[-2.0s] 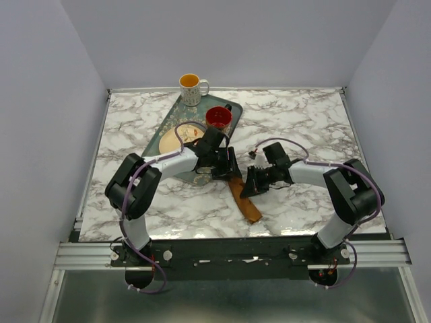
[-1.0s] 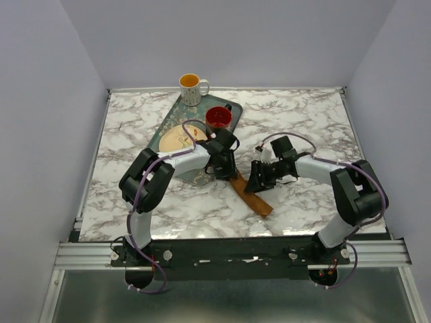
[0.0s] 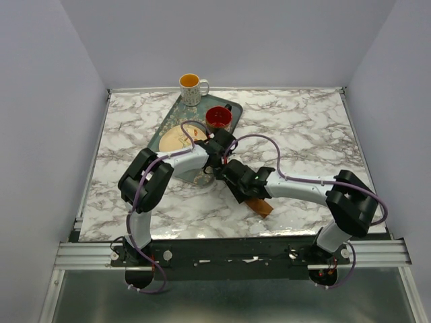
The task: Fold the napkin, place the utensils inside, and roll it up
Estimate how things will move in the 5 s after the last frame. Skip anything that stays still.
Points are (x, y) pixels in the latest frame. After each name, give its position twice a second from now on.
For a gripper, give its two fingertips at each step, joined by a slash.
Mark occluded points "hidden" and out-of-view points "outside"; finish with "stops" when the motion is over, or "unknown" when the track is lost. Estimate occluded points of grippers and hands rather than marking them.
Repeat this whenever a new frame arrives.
robot's left gripper: (229, 179)/(236, 178) (227, 179)/(236, 177) (221, 168)/(236, 165) (227, 169)/(242, 167) (231, 181)/(245, 180) (231, 182)/(241, 181) (229, 181)/(239, 178) (230, 181)/(240, 178) (227, 180)/(240, 176) (214, 160)/(228, 155) (211, 166)/(224, 162)
robot's right gripper: (240, 195)/(250, 188) (240, 196)/(247, 191) (244, 193)/(246, 192) (242, 196)/(244, 197) (243, 196)/(247, 199) (246, 204)/(255, 203) (235, 196)/(245, 191) (233, 197)/(246, 190) (240, 194)/(243, 192) (242, 192)/(244, 192) (243, 191)/(244, 191)

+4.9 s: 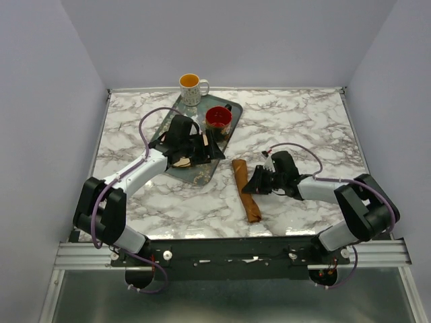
rolled brown napkin: (246, 190) (248, 190) (249, 190) (249, 190) (249, 190) (249, 190) (249, 190) (249, 190) (249, 190) (252, 192) (257, 191)
robot's left gripper: (211, 161)/(224, 157) (225, 178)/(236, 175) (238, 175)/(248, 173) (242, 174)/(252, 171) (242, 174)/(252, 171) (204, 149)/(215, 142) (193, 159)/(205, 152) (193, 160)/(205, 152) (194, 159)/(206, 152) (197, 162)/(209, 155) (201, 163)/(212, 157)
robot's right gripper: (242, 191)/(244, 191) (246, 189)/(247, 190) (249, 184)/(253, 187) (253, 187)/(262, 190) (249, 206)/(259, 205) (237, 189)/(254, 185) (236, 191)/(251, 187) (240, 192)/(255, 187) (239, 192)/(254, 187) (244, 191)/(254, 188) (254, 191)/(263, 190)

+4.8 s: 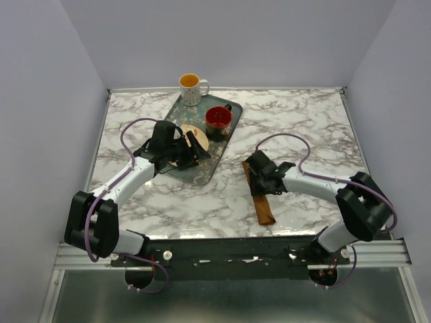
rolled brown napkin: (258, 192) (255, 189) (252, 187) stops
robot's left gripper: (199, 163)/(210, 156) (204, 165)/(215, 159) (220, 176)/(231, 170) (225, 180)/(235, 176) (227, 181)/(237, 177) (232, 186)/(241, 182) (232, 186)/(242, 182) (237, 185)/(238, 185) (240, 191)/(240, 191) (243, 190)/(243, 190) (243, 191)/(243, 191)
robot's right gripper: (253, 192)/(262, 191) (252, 186)/(259, 186) (247, 185)/(255, 185) (245, 190)/(259, 190) (250, 196)/(264, 196) (246, 198)/(256, 198) (240, 196)/(250, 196) (240, 195)/(250, 196) (239, 194)/(250, 195) (240, 194)/(254, 194) (244, 198)/(258, 198)

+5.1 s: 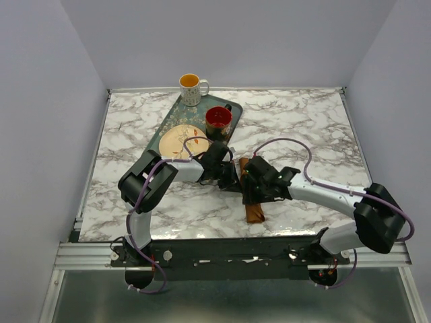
robot's left gripper: (243, 191)/(243, 191) (243, 191)/(243, 191) (243, 191)/(243, 191) (244, 190)/(244, 190) (243, 189)/(243, 189) (242, 187)/(242, 187) (245, 184)/(245, 184) (246, 185)/(246, 185) (242, 183)/(242, 183) (237, 182)/(237, 182) (234, 178)/(234, 178)
robot's right gripper: (244, 202)/(258, 200) (243, 207)/(258, 204) (247, 205)/(256, 204) (250, 203)/(252, 203) (247, 203)/(249, 203) (245, 203)/(247, 203) (244, 203)/(246, 204) (244, 192)/(253, 194) (250, 189)/(261, 193) stops

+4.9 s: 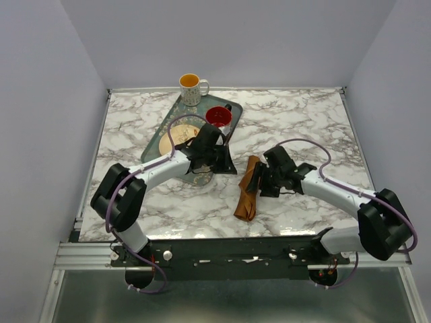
robot's left gripper: (236, 172)/(236, 172) (234, 190)/(234, 190) (237, 197)/(237, 197) (239, 201)/(239, 201) (238, 199)/(238, 199) (240, 180)/(240, 180) (237, 181)/(237, 181) (239, 181)/(239, 181) stops
robot's right gripper: (247, 190)/(260, 194) (245, 199)/(257, 202) (242, 198)/(253, 201) (236, 195)/(247, 198) (238, 193)/(251, 196) (248, 182)/(260, 187) (250, 182)/(262, 187) (244, 184)/(258, 189) (239, 190)/(253, 195) (241, 188)/(254, 194) (243, 184)/(256, 190)

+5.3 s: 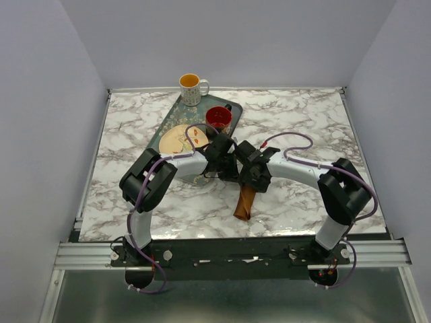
rolled brown napkin: (247, 188) (248, 188) (251, 185) (255, 181) stops
robot's left gripper: (240, 181)/(240, 181) (240, 181)/(240, 181) (240, 181)/(240, 181) (246, 174)/(246, 174) (250, 173)/(250, 173) (249, 174)/(249, 174) (247, 173)/(249, 172) stops
robot's right gripper: (243, 185)/(257, 190) (246, 184)/(254, 187) (250, 183)/(254, 185) (254, 178)/(258, 180) (254, 177)/(259, 179) (254, 178)/(263, 182) (253, 187)/(264, 192) (253, 188)/(264, 191) (253, 179)/(266, 183) (252, 180)/(265, 184) (244, 175)/(256, 179)

